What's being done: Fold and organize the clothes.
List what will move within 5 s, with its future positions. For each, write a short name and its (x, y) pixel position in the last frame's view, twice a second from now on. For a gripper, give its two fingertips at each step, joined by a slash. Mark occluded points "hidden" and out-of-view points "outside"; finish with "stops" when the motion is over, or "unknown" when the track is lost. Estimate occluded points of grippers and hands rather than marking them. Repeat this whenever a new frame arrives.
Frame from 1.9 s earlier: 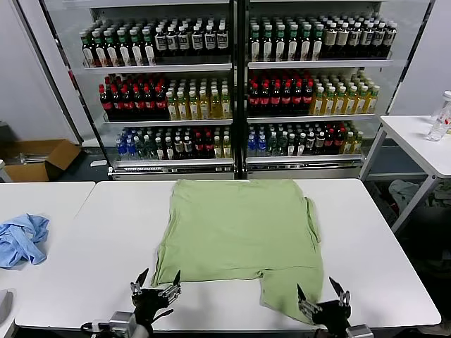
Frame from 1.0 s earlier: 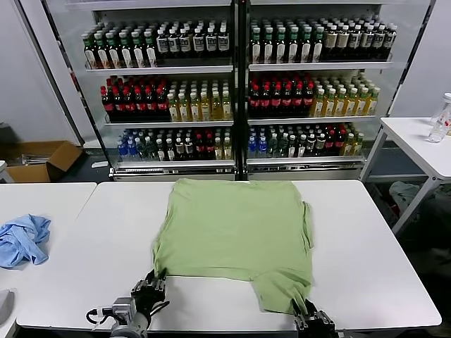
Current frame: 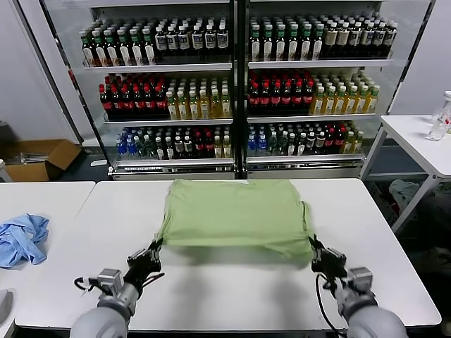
green shirt: (237, 217) (236, 214) (236, 214) (236, 214) (235, 218) (235, 232) (235, 246) stops
robot's left gripper: (163, 233)/(165, 234) (164, 223)/(173, 224) (148, 234)/(172, 236) (156, 233)/(167, 233) (161, 239)/(163, 239) (151, 264)/(153, 264) (127, 263)/(144, 262) (122, 235)/(151, 234) (140, 218)/(165, 216) (152, 208)/(175, 207) (163, 212)/(173, 212)
robot's right gripper: (304, 224)/(302, 224) (301, 211)/(289, 215) (321, 231)/(296, 236) (307, 239)/(295, 241) (305, 247)/(302, 248) (311, 269)/(308, 270) (326, 251)/(306, 256) (308, 204)/(282, 209) (299, 188)/(277, 191) (293, 192)/(273, 195) (284, 197)/(277, 198)

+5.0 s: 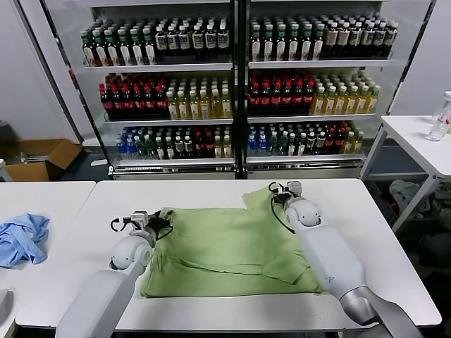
green shirt: (235, 249) (235, 249) (235, 250) (237, 252) (237, 253) (237, 252) (237, 252) (238, 251) (237, 257) (236, 262) (235, 263)
robot's left gripper: (163, 212)/(173, 212) (167, 210)/(168, 209) (161, 206)/(162, 206) (163, 221)/(164, 221) (163, 222)/(164, 222) (164, 222)/(165, 222) (163, 220)/(164, 219) (163, 222)/(164, 221) (164, 235)/(165, 235) (154, 243)/(165, 244) (153, 257)/(174, 259)
robot's right gripper: (284, 197)/(277, 198) (281, 191)/(280, 191) (295, 186)/(293, 186) (300, 191)/(293, 191) (288, 191)/(269, 193) (277, 196)/(267, 197) (275, 194)/(273, 194) (284, 189)/(283, 189) (298, 224)/(296, 224) (309, 244)/(295, 245) (324, 247)/(295, 251)

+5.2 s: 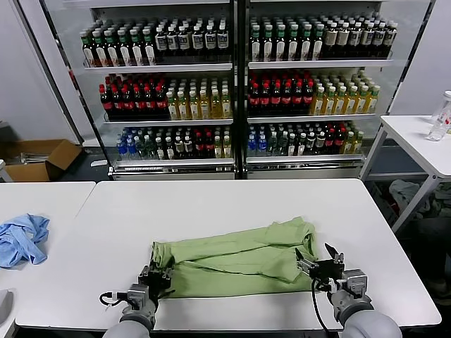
green shirt: (235, 263) (218, 261) (151, 256) (177, 254) (188, 254) (188, 254) (189, 254) (191, 255) (151, 252) (100, 248) (90, 243)
robot's left gripper: (159, 259)/(173, 260) (146, 263)/(148, 263) (80, 236)/(82, 235) (154, 224)/(155, 223) (202, 228)/(207, 226) (157, 232)/(179, 228) (144, 250)/(168, 244) (157, 252)/(169, 248) (156, 242)/(157, 241) (80, 229)/(81, 228) (95, 215)/(97, 215)
robot's right gripper: (324, 246)/(296, 250) (325, 242)/(296, 245) (322, 238)/(294, 241) (325, 238)/(296, 241) (327, 236)/(298, 239) (323, 236)/(295, 239) (324, 237)/(296, 240) (328, 238)/(299, 241) (330, 240)/(301, 243) (327, 235)/(298, 238) (320, 233)/(291, 236)

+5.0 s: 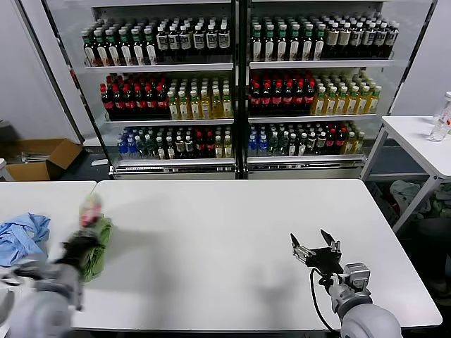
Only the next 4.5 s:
green shirt: (90, 243) (164, 239) (187, 240) (196, 241) (202, 242) stops
robot's left gripper: (95, 215)/(97, 215) (203, 223)/(205, 222) (210, 212)/(223, 211) (161, 216)/(190, 213) (136, 218)/(165, 214) (131, 219)/(160, 214) (132, 224)/(160, 219) (126, 223)/(157, 220) (115, 222)/(148, 220) (103, 221)/(137, 219)
robot's right gripper: (320, 233)/(291, 236) (320, 228)/(291, 232) (301, 226)/(274, 230) (250, 224)/(225, 229) (250, 236)/(225, 240) (252, 237)/(239, 238) (255, 233)/(253, 233) (283, 208)/(272, 211) (316, 209)/(286, 213) (327, 212)/(293, 215)

